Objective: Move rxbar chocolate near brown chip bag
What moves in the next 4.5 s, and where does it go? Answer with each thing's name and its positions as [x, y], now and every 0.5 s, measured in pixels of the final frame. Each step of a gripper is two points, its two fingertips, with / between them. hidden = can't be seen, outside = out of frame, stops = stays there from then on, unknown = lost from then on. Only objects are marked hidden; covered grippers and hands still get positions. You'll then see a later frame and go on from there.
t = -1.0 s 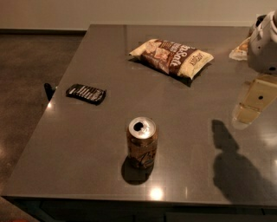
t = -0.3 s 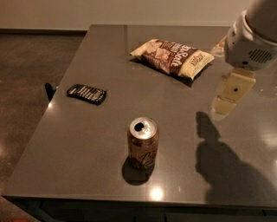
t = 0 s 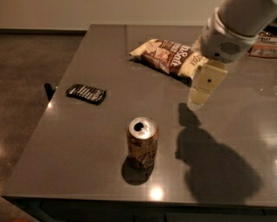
black rxbar chocolate bar: [86, 94] [86, 94] [86, 94] [86, 94] [86, 94] [86, 94] [85, 94] [88, 93] [94, 91] [94, 91]
robot gripper: [193, 108]/[193, 49] [154, 103]/[160, 49] [111, 108]/[123, 55] [102, 109]/[114, 61] [94, 111]/[105, 67] [89, 110]/[99, 75] [93, 101]/[98, 89] [103, 94]/[107, 85] [132, 72]/[135, 70] [155, 66]/[158, 63]

